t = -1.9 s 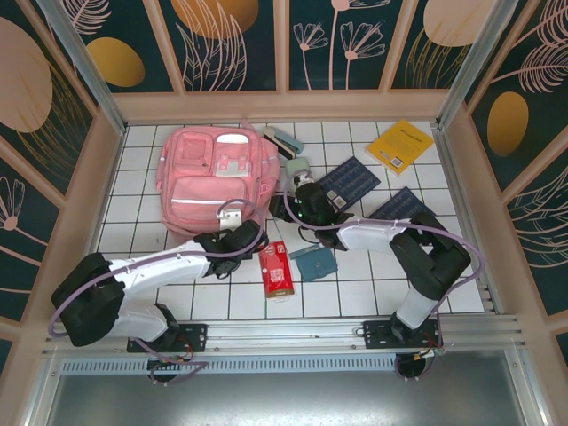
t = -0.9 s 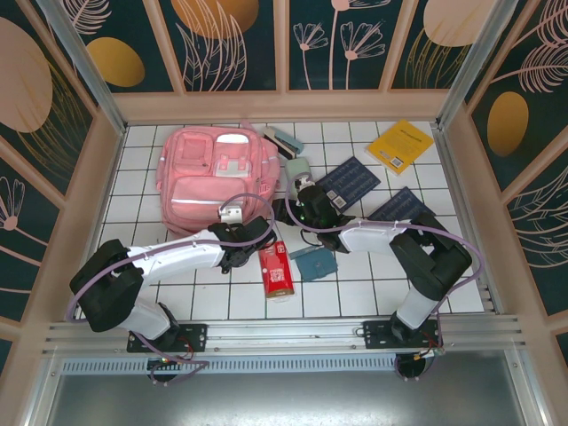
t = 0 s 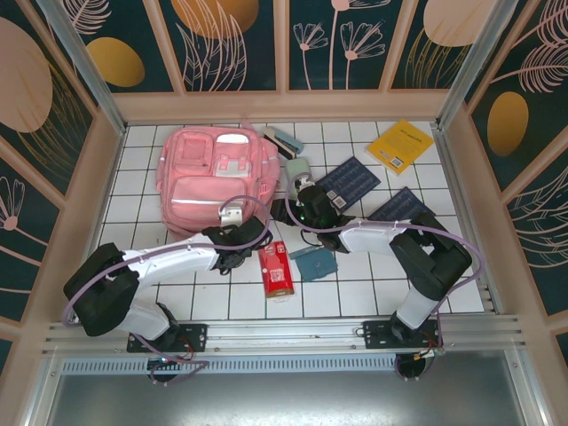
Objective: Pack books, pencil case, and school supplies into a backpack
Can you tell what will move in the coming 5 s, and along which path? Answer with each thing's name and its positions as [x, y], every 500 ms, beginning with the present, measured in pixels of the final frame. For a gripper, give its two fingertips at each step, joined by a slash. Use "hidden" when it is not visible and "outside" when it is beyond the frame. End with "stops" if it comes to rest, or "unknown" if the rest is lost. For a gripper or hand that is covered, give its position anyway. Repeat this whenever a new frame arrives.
robot's right gripper: [272, 201]/[285, 201] [272, 201]/[285, 201] [272, 201]/[285, 201] [270, 202]/[282, 202] [268, 201]/[280, 200] [268, 201]/[280, 200] [268, 201]/[280, 200] [265, 204]/[277, 204] [265, 208]/[266, 208] stops

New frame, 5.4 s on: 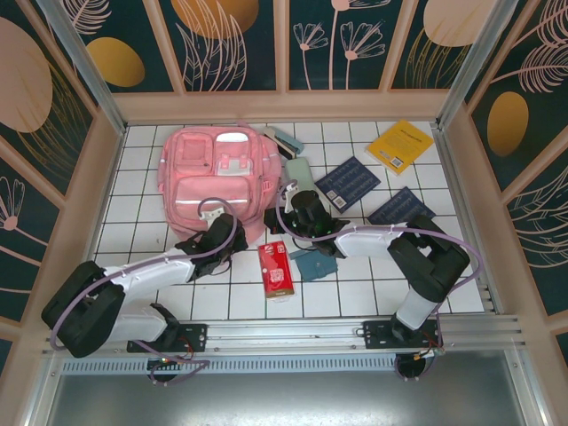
robot's right gripper: [262, 209]/[262, 209] [257, 214]/[257, 214] [257, 218]/[258, 218] [258, 217]/[258, 217] [258, 217]/[258, 217] [256, 218]/[257, 218] [241, 225]/[241, 225] [241, 229]/[241, 228] [250, 228]/[250, 228] [267, 207]/[267, 207] [268, 208]/[268, 208]

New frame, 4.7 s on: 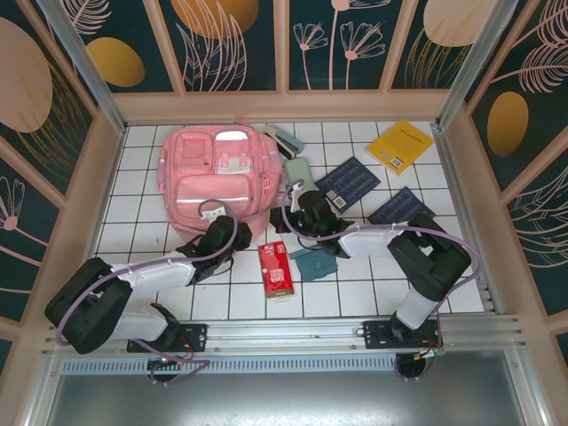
robot's left gripper: [224, 228]/[232, 224] [224, 223]/[230, 220] [221, 222]/[222, 222] [197, 222]/[210, 213] [166, 229]/[191, 208] [163, 227]/[189, 207] [152, 229]/[176, 206] [151, 230]/[176, 206] [153, 231]/[177, 207] [164, 234]/[186, 214] [198, 238]/[208, 226]
robot's right gripper: [268, 208]/[268, 208] [268, 208]/[268, 208] [267, 209]/[267, 209] [251, 214]/[251, 214] [226, 226]/[226, 226] [229, 223]/[232, 222] [231, 223]/[233, 221] [233, 221]/[237, 219] [238, 222]/[239, 222] [236, 216]/[236, 216] [242, 213]/[242, 213]

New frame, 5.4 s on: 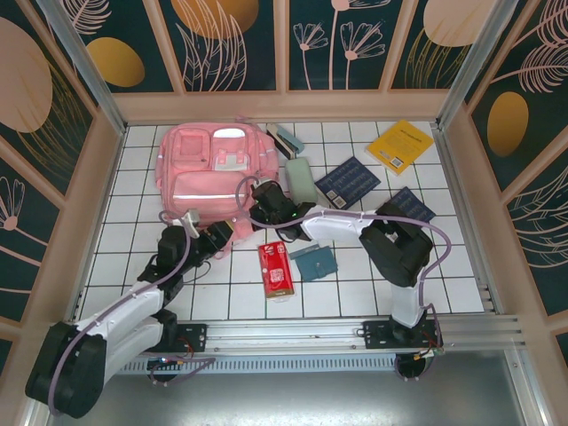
robot's left gripper: [212, 231]/[220, 221] [223, 234]/[232, 223] [228, 231]/[236, 219] [231, 226]/[237, 214] [233, 236]/[240, 223] [234, 230]/[241, 218] [232, 222]/[238, 210] [234, 227]/[240, 215] [234, 226]/[240, 215] [232, 226]/[238, 214] [228, 227]/[234, 215]
robot's right gripper: [253, 206]/[253, 206] [253, 206]/[253, 206] [253, 204]/[253, 204] [259, 188]/[259, 188] [256, 190]/[256, 190] [254, 193]/[254, 193] [252, 194]/[252, 194] [251, 196]/[251, 196] stops

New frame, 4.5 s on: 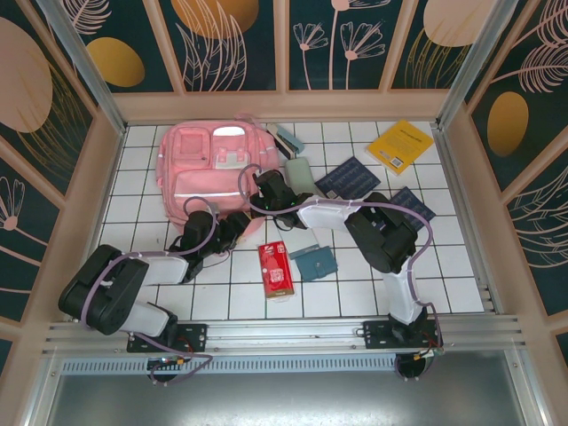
robot's left gripper: [232, 226]/[238, 214] [228, 227]/[234, 215] [211, 226]/[217, 214] [211, 229]/[217, 218] [213, 226]/[217, 220] [214, 224]/[217, 220] [216, 220]/[217, 220] [203, 224]/[204, 223] [203, 226]/[203, 226] [202, 229]/[202, 228] [191, 229]/[191, 228]
robot's right gripper: [251, 196]/[251, 196] [249, 198]/[249, 198] [247, 200]/[247, 200] [246, 201]/[246, 200] [246, 200]/[247, 200] [246, 202]/[246, 202] [246, 202]/[246, 202] [246, 199]/[251, 197] [225, 219]/[236, 210] [223, 222]/[234, 209] [234, 214]/[234, 214]

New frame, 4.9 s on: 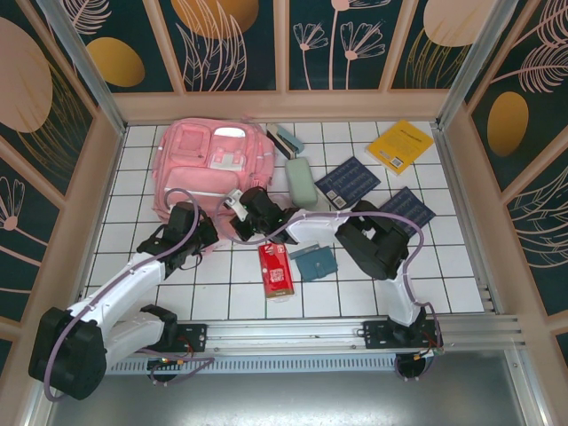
pink backpack: [213, 177] [218, 177] [219, 177] [220, 177] [222, 178] stops
robot's left gripper: [195, 228]/[196, 228] [174, 230]/[174, 230] [176, 227]/[176, 227] [180, 224]/[181, 223] [176, 226]/[177, 226] [160, 223]/[160, 223] [147, 214]/[147, 214] [120, 213]/[120, 212] [137, 235]/[147, 212] [160, 233]/[164, 214] [168, 226]/[169, 214]
robot's right gripper: [231, 215]/[231, 215] [253, 205]/[254, 204] [256, 198]/[265, 191] [213, 212]/[222, 202] [222, 213]/[222, 212] [230, 215]/[230, 215] [228, 216]/[228, 216] [234, 215]/[234, 215] stops

